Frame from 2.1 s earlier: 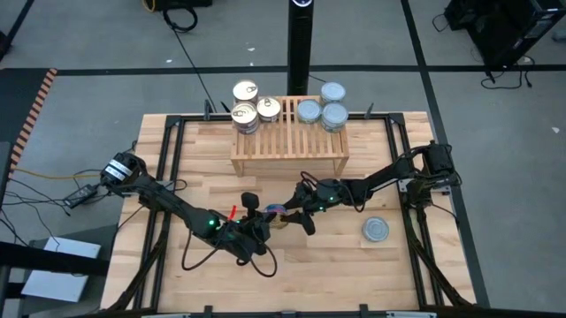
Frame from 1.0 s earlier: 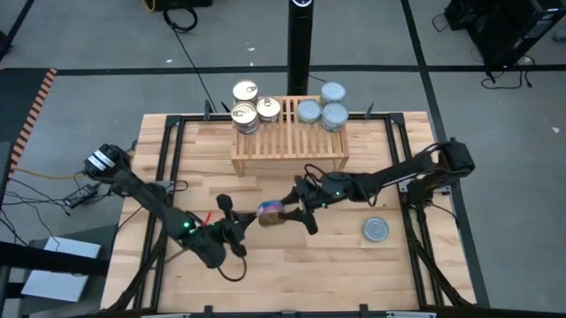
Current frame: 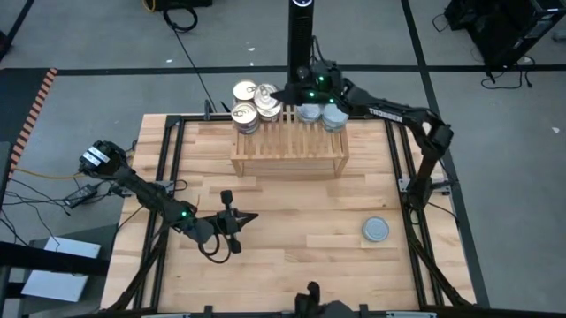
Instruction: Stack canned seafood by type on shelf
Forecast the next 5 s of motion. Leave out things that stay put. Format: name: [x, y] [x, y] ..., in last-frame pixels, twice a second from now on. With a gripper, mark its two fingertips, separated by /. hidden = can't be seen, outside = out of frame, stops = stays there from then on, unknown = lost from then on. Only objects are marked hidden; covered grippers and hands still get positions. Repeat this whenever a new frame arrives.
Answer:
robot's right gripper: [270, 96]/[275, 97] [269, 98]/[275, 99] [269, 98]/[276, 99] [268, 97]/[276, 98] [272, 100]/[283, 95] [273, 103]/[282, 97] [281, 100]/[282, 100] [289, 106]/[290, 106] [282, 123]/[282, 122] [282, 151]/[282, 151] [315, 223]/[315, 222]

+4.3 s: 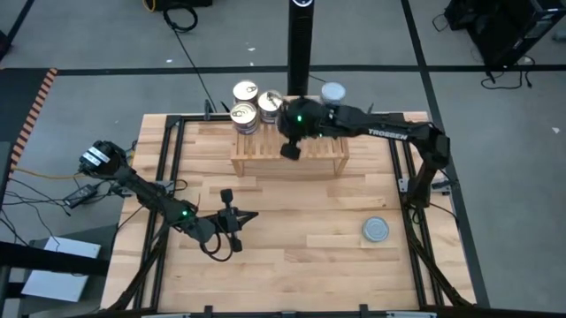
short light-blue can: [375, 229] hidden hidden hidden hidden hidden [371, 230] [359, 230] [333, 223] [317, 222] [302, 223]
robot's right gripper: [279, 131]/[279, 130] [301, 197]/[301, 197] [341, 243]/[341, 242] [376, 239]/[376, 239] [373, 236]/[373, 236] [382, 234]/[383, 233] [384, 234]/[384, 233] [366, 236]/[366, 236] [344, 223]/[344, 223] [328, 222]/[328, 222] [309, 228]/[309, 228]

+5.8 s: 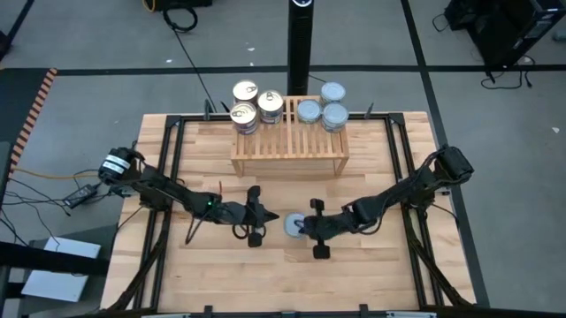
robot's left gripper: [279, 216]/[279, 217] [284, 205]/[285, 205] [291, 203]/[291, 203] [293, 204]/[293, 204] [290, 203]/[290, 203] [301, 208]/[301, 211] [304, 210]/[303, 213] [304, 209]/[303, 212] [308, 205]/[306, 212] [304, 204]/[303, 210] [298, 207]/[298, 208]
robot's right gripper: [299, 231]/[299, 231] [304, 244]/[304, 243] [299, 242]/[299, 241] [297, 234]/[297, 234] [299, 234]/[299, 233] [314, 240]/[314, 240] stops

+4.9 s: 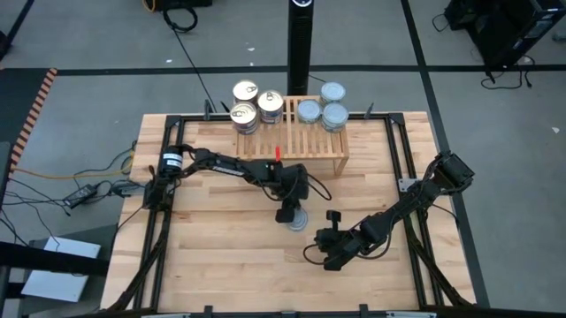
short light-blue can: [296, 218] [296, 211] stops
robot's left gripper: [298, 207]/[298, 209] [298, 201]/[298, 201] [299, 194]/[299, 194] [298, 198]/[298, 198] [305, 198]/[304, 203] [305, 195]/[304, 200] [304, 197]/[303, 201] [303, 196]/[302, 201] [302, 199]/[302, 199] [304, 196]/[304, 196] [298, 198]/[297, 202]

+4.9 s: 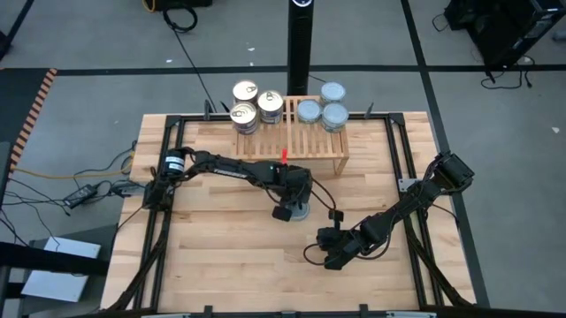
short light-blue can: [298, 209] [298, 214] [297, 219] [294, 227] [293, 229] [293, 231] [292, 230] [291, 228] [291, 225] stops
robot's left gripper: [298, 198]/[297, 200] [295, 204]/[295, 205] [291, 219]/[291, 220] [290, 220]/[290, 221] [291, 210]/[291, 210] [294, 216]/[294, 216] [288, 208]/[288, 208] [291, 212]/[291, 212] stops
robot's right gripper: [318, 239]/[318, 239] [312, 231]/[312, 230] [311, 223]/[311, 223] [310, 229]/[310, 229] [301, 242]/[301, 241] [300, 242]/[300, 242] [295, 247]/[295, 247] [299, 249]/[299, 248] [295, 237]/[295, 236] [292, 233]/[292, 232] [292, 231]/[292, 231]

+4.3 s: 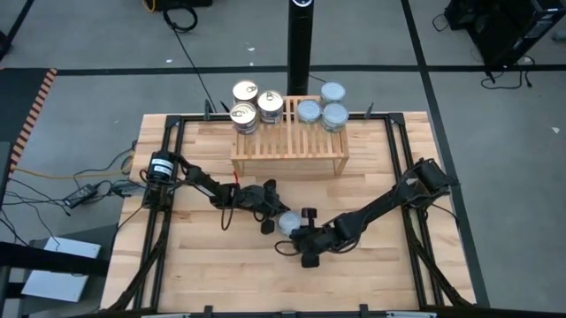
robot's left gripper: [290, 213]/[290, 213] [289, 213]/[289, 213] [286, 216]/[286, 216] [285, 216]/[285, 216] [284, 213]/[284, 213] [276, 203]/[276, 203] [281, 205]/[281, 205] [283, 206]/[283, 206] [289, 211]/[289, 211] [288, 213]/[288, 213] [274, 214]/[274, 214]
robot's right gripper: [293, 234]/[293, 234] [292, 232]/[292, 231] [291, 231]/[291, 231] [289, 227]/[289, 227] [286, 226]/[286, 226] [286, 225]/[286, 225] [282, 223]/[282, 223] [280, 224]/[280, 222] [286, 215]/[286, 213] [291, 220]/[291, 217] [292, 221]/[292, 216]

